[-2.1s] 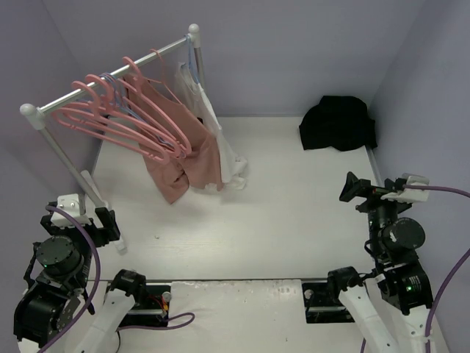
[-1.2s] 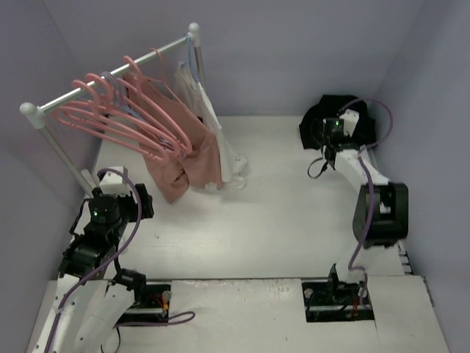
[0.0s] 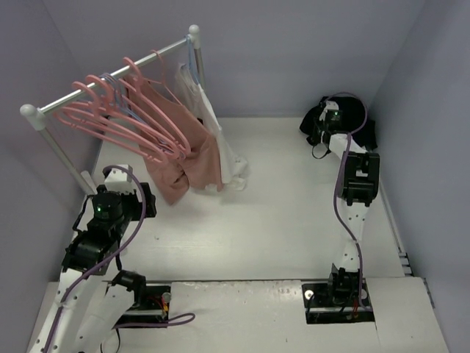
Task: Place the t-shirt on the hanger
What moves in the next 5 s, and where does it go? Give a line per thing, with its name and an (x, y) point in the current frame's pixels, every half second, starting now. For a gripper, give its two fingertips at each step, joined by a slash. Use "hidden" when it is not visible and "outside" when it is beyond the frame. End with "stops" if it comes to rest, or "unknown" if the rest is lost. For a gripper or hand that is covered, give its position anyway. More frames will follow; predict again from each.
black t-shirt: (339, 124) (296, 147) (248, 186) (257, 221) (258, 221) (258, 221) (258, 221) (259, 220) (268, 227) stops
robot's left gripper: (130, 196)/(152, 195) (125, 196)/(148, 195) (125, 196)/(148, 195) (139, 198)/(160, 197) (149, 196)/(169, 197) (146, 198)/(166, 200) (154, 194)/(173, 197) (185, 179)/(204, 185) (188, 190)/(207, 194) (230, 185)/(247, 189) (241, 199)/(250, 201)
robot's right gripper: (312, 136)/(312, 136) (296, 68)/(296, 68) (310, 115)/(310, 115) (315, 192)/(333, 198) (275, 176)/(286, 175) (235, 187)/(242, 184) (242, 181)/(242, 181) (239, 217)/(239, 217) (248, 243)/(248, 243) (253, 243)/(253, 243) (252, 244)/(252, 244)

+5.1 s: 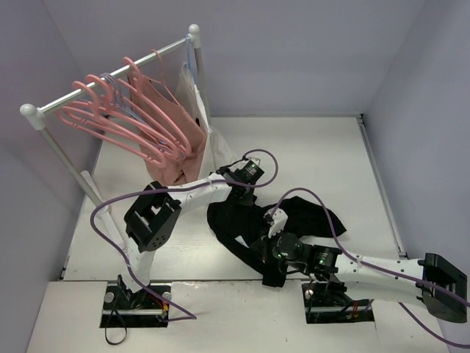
black t-shirt: (268, 228) (262, 216) (232, 213) (204, 218) (201, 223) (202, 224) (204, 220) (208, 210) (212, 187) (213, 217) (213, 218)
robot's left gripper: (242, 201)/(246, 202) (226, 162)/(226, 162) (161, 115)/(161, 115) (189, 228)/(190, 228) (179, 223)/(195, 223) (181, 232)/(196, 233) (183, 230)/(190, 230) (189, 186)/(189, 186) (160, 117)/(160, 117) (186, 213)/(186, 213) (175, 215)/(189, 213)
robot's right gripper: (252, 244)/(252, 244) (246, 216)/(246, 216) (258, 129)/(258, 129) (257, 219)/(261, 216) (232, 212)/(244, 206) (231, 233)/(242, 227) (241, 235)/(242, 235) (241, 190)/(241, 190) (258, 114)/(258, 114) (256, 210)/(256, 210) (242, 235)/(255, 226)

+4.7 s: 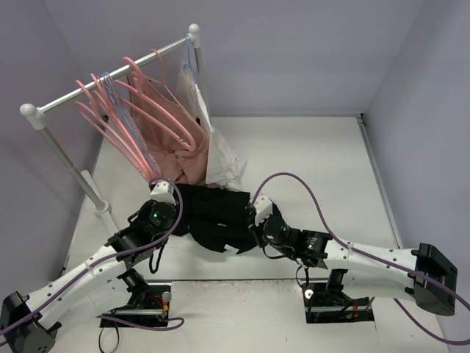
pink plastic hanger: (154, 112) (154, 112) (154, 112) (154, 112) (153, 112) (149, 114) (164, 110) (196, 136) (227, 166) (244, 186) (249, 190)
robot's left gripper: (186, 213)/(186, 213) (167, 195)/(183, 194) (153, 216)/(171, 216) (142, 222)/(160, 222) (143, 224)/(161, 223) (143, 224)/(161, 224) (146, 224)/(163, 224) (156, 223)/(173, 224) (172, 220)/(189, 220) (188, 222)/(203, 223) (187, 222)/(199, 222)
robot's right gripper: (250, 227)/(252, 226) (232, 215)/(246, 204) (193, 150)/(203, 141) (169, 132)/(182, 116) (160, 129)/(165, 122) (157, 119)/(158, 119) (183, 125)/(184, 125) (210, 154)/(211, 153) (247, 183)/(248, 183) (263, 201)/(263, 201) (268, 205)/(268, 204)

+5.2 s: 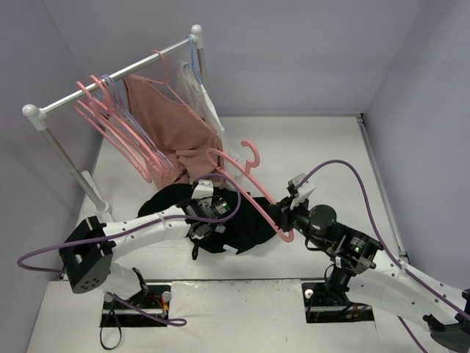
black t-shirt: (213, 218) (213, 218) (211, 218) (208, 217) (203, 214) (201, 213) (198, 213) (197, 213) (196, 211) (192, 199) (190, 188)
pink plastic hanger: (250, 191) (252, 192) (248, 198) (241, 209) (235, 215) (234, 218) (234, 218) (233, 216) (228, 214) (223, 199) (220, 182)
robot's left gripper: (189, 222)/(196, 223) (185, 223)/(191, 223) (185, 219)/(185, 219) (169, 204)/(169, 204) (168, 187)/(168, 187) (171, 187)/(171, 187) (170, 187)/(170, 187) (164, 193)/(164, 193) (170, 186)/(170, 186) (190, 165)/(190, 165) (204, 177)/(204, 177)
robot's right gripper: (269, 205)/(269, 205) (270, 206)/(271, 206) (268, 211)/(268, 211) (267, 223)/(267, 223) (263, 229)/(264, 228) (261, 232)/(261, 231) (260, 231)/(261, 231) (260, 227)/(260, 227) (256, 229)/(256, 228) (258, 209)/(258, 209) (250, 211)/(251, 211)

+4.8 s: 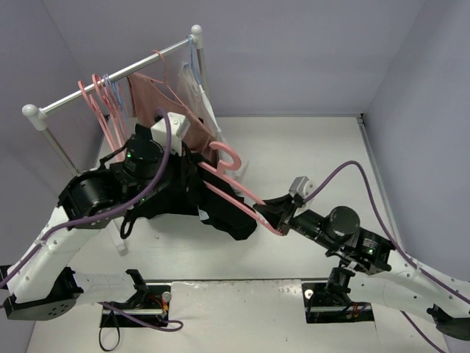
black t-shirt: (189, 189) (190, 185) (194, 189) (194, 195) (193, 199) (192, 204) (192, 209) (191, 211) (190, 212) (189, 213) (187, 217)
pink plastic hanger: (220, 185) (220, 176) (217, 177) (210, 181) (206, 184) (204, 191) (204, 198) (205, 202) (207, 202) (208, 205) (202, 203)
robot's left gripper: (197, 167)/(197, 167) (209, 172)/(209, 172) (213, 170)/(213, 170) (201, 164)/(217, 175) (165, 160)/(181, 176) (188, 167)/(193, 184) (193, 185)/(194, 195) (192, 197)/(192, 201) (190, 194)/(190, 205) (193, 202)/(193, 203) (190, 208)/(191, 209)
robot's right gripper: (253, 203)/(253, 202) (251, 206)/(251, 206) (247, 199)/(247, 199) (244, 197)/(245, 197) (243, 196)/(243, 196) (238, 205)/(238, 204) (237, 208)/(237, 208) (239, 212)/(239, 212) (244, 209)/(244, 209) (246, 210)/(246, 209) (243, 208)/(248, 190)

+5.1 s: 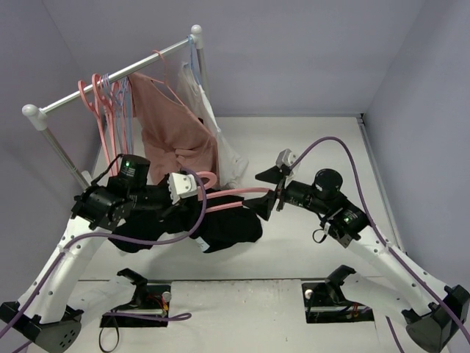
black t-shirt: (187, 218) (188, 221) (191, 222) (191, 224) (191, 224) (191, 224) (194, 222) (194, 223) (194, 223) (194, 223) (198, 218)
pink plastic hanger: (201, 201) (194, 193) (193, 192) (192, 195) (191, 194) (191, 194) (194, 195) (195, 196) (196, 196) (196, 196) (192, 199)
robot's right gripper: (244, 200)/(255, 178) (264, 183)/(269, 181) (222, 215)/(233, 211) (206, 216)/(217, 213) (202, 221)/(213, 218) (213, 215)/(213, 215) (232, 205)/(233, 205) (238, 205)/(245, 202) (230, 203)/(241, 198) (234, 204)/(234, 204) (257, 179)/(257, 179)

